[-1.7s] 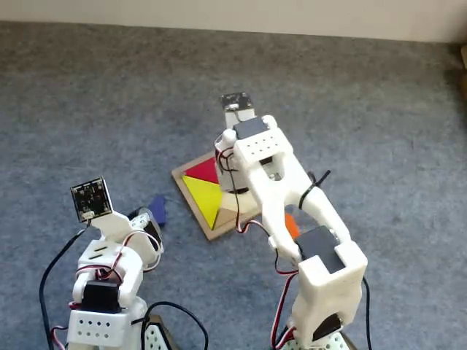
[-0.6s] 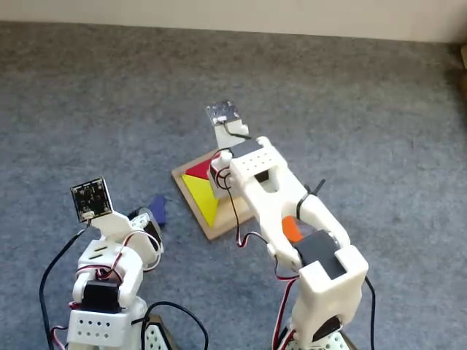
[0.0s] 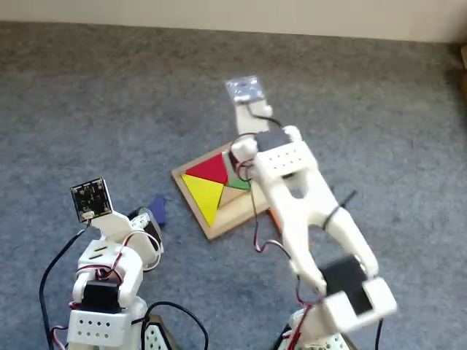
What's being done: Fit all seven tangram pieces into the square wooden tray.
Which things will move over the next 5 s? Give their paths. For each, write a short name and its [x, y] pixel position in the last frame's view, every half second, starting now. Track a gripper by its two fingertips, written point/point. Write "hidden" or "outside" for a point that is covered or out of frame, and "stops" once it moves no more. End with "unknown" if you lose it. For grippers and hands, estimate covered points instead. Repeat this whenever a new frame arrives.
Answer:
orange parallelogram piece: [286, 227] [286, 227] [286, 227] [287, 230] [290, 209] [282, 197] [258, 208] [234, 219] [230, 212] [231, 209] hidden
left gripper: [130, 249]/[137, 246] [130, 249]/[137, 246] [130, 249]/[137, 246] [130, 249]/[137, 246] [130, 249]/[137, 246] [130, 249]/[137, 246] [130, 249]/[137, 246] [130, 249]/[137, 246] [130, 249]/[137, 246] [130, 249]/[137, 246] [109, 250]/[116, 246]
right gripper: [263, 178]/[271, 176] [282, 202]/[296, 201] [282, 221]/[300, 219] [281, 228]/[299, 226] [286, 215]/[302, 208] [282, 208]/[293, 196] [261, 217]/[266, 203] [239, 226]/[239, 209] [233, 220]/[233, 202] [246, 208]/[255, 193] [238, 208]/[247, 199]

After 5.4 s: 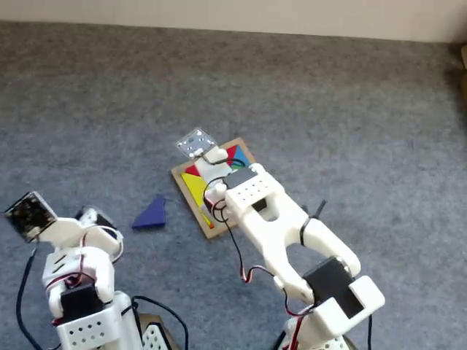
purple triangle piece: [153, 215] [153, 215] [153, 215] [151, 218] [161, 234] [181, 250] [196, 258] [200, 262] [206, 264] [224, 239] [246, 198]
left gripper: [88, 252]/[94, 246] [78, 253]/[83, 247] [67, 255]/[71, 249] stops
right gripper: [228, 211]/[235, 206] [191, 209]/[203, 206] [154, 206]/[171, 206] [146, 213]/[166, 214] [154, 233]/[174, 229] [174, 251]/[192, 243] [188, 260]/[206, 250] [192, 263]/[210, 253] [197, 265]/[215, 255] [217, 238]/[234, 231] [242, 194]/[260, 191]

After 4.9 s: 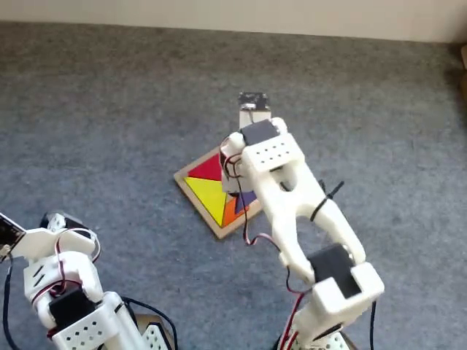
purple triangle piece: [244, 198] [250, 195] [256, 192] [261, 189] stops
left gripper: [66, 257]/[70, 251] [66, 257]/[70, 251] [66, 257]/[70, 251] [66, 257]/[70, 251] [87, 251]/[92, 245] [110, 248]/[117, 244] [122, 247]/[130, 245] stops
right gripper: [240, 195]/[258, 192] [248, 192]/[265, 189] [257, 189]/[271, 187] [265, 187]/[278, 184] [278, 190]/[292, 188] [297, 212]/[311, 212] [305, 243]/[320, 245] [305, 259]/[319, 262] [306, 264]/[318, 267] stops

